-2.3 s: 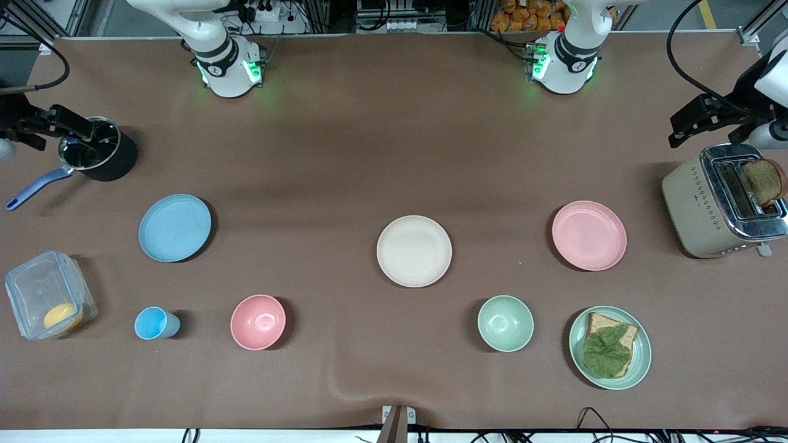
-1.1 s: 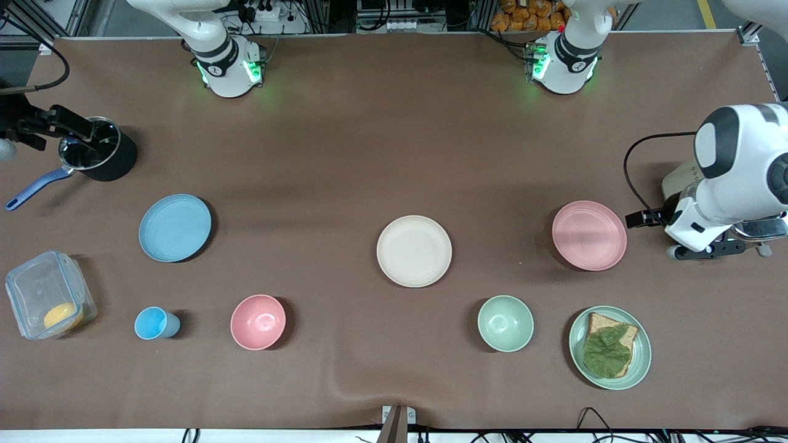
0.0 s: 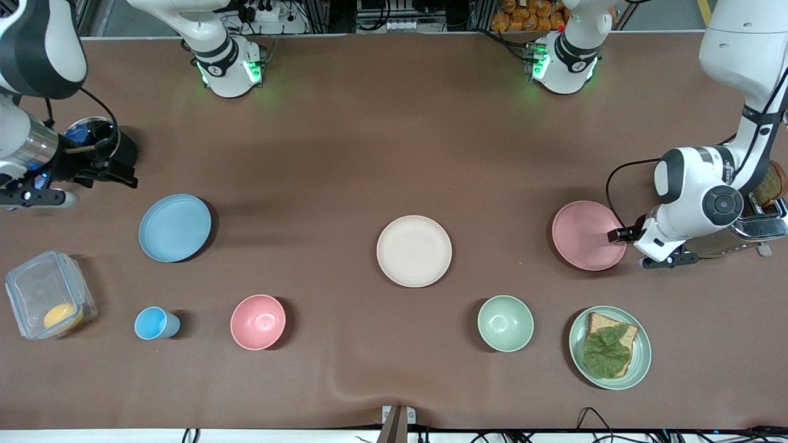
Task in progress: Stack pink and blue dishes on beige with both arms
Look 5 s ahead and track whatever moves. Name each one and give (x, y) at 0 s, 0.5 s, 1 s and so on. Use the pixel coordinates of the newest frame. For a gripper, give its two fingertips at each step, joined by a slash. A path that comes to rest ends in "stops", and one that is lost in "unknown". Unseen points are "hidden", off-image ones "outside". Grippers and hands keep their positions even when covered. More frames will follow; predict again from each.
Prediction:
pink plate: (589, 235) (590, 241) (567, 245) (511, 244) (455, 243) (424, 244) (420, 248) (415, 251) stops
blue plate: (175, 228) (175, 228) (175, 228) (177, 228) (178, 229) (176, 226) (171, 219) (167, 213) (185, 209) (215, 206) (246, 203)
robot's left gripper: (612, 240)/(638, 237) (618, 241)/(629, 239) (622, 245)/(624, 245) (564, 227)/(566, 227) (480, 230)/(481, 229) (451, 233)/(453, 233) (445, 239)/(448, 238) (439, 248)/(460, 241) (553, 253)/(592, 241) (648, 208)/(699, 201) (671, 179)/(724, 173)
robot's right gripper: (94, 184)/(135, 184) (108, 203)/(146, 205) (98, 224)/(132, 224) (116, 233)/(148, 232) (139, 232)/(163, 231) (146, 232)/(151, 231) (131, 225)/(132, 225) (120, 220)/(121, 220) (121, 203)/(121, 203) (130, 198)/(131, 198) (192, 199)/(193, 199)

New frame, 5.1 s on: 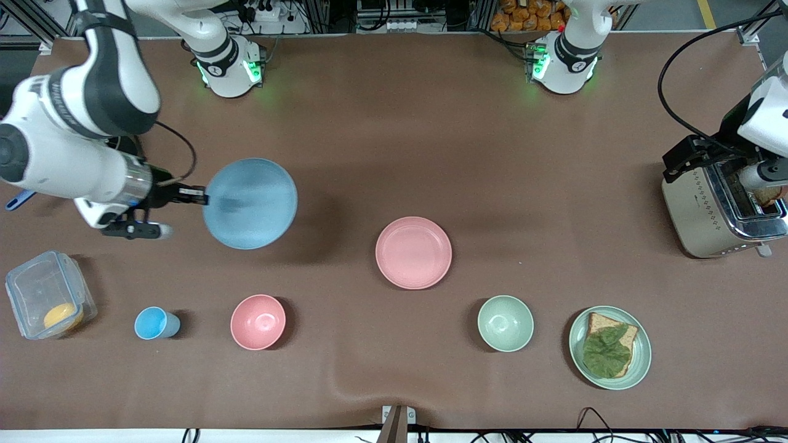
blue plate: (250, 203) (306, 218) (361, 233) (408, 244) (412, 246) stops
robot's right gripper: (204, 200)/(205, 200) (296, 223)/(297, 223) (355, 242)/(355, 242) (369, 239)/(370, 239) (376, 239)/(377, 240) (339, 249)/(361, 251) (249, 242)/(283, 237) (165, 222)/(198, 217) (123, 185)/(163, 182) (79, 165)/(124, 162) (75, 164)/(122, 160)

